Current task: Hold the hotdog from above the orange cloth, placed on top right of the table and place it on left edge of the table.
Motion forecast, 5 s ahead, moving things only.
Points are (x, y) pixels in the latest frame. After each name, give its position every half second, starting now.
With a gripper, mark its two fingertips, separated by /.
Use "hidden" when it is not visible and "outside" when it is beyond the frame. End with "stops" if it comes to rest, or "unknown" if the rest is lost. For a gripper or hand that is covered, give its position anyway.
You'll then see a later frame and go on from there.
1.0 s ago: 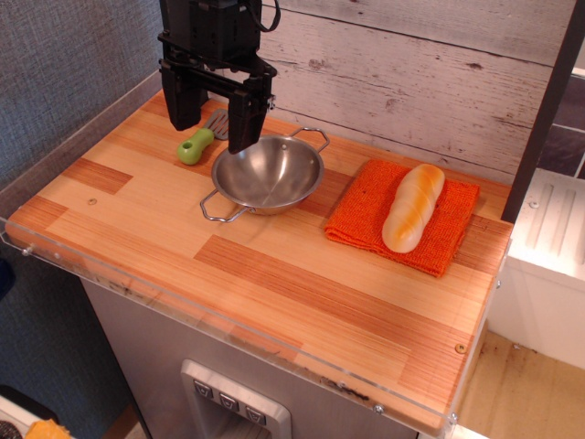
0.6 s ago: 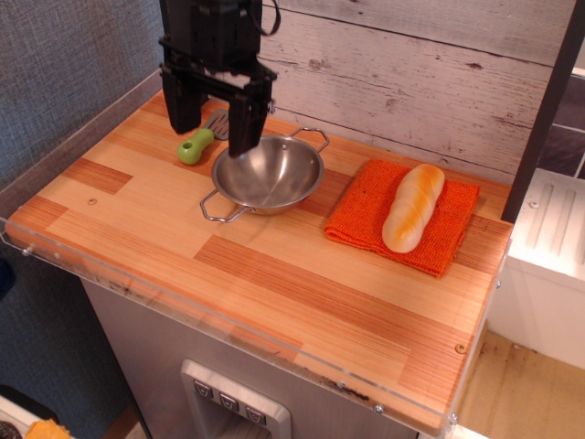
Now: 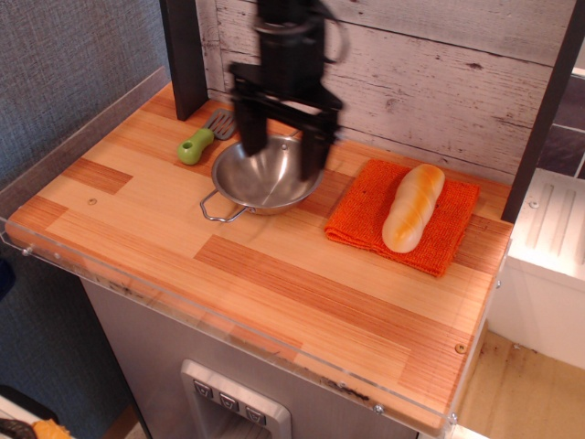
toy hotdog bun: (414, 208) (414, 208) (414, 208) (414, 208) (413, 208) (394, 181) (307, 157) (161, 170) (119, 189) (138, 201) (139, 202)
black robot gripper: (254, 153)/(309, 178) (359, 161)/(426, 192) (360, 186)/(426, 217) (361, 211)/(426, 242) (370, 226)/(422, 252) (354, 203)/(402, 225) (261, 179)/(310, 202) (110, 192)/(152, 217) (75, 218)/(115, 231) (96, 225)/(136, 239) (87, 222)/(138, 243)

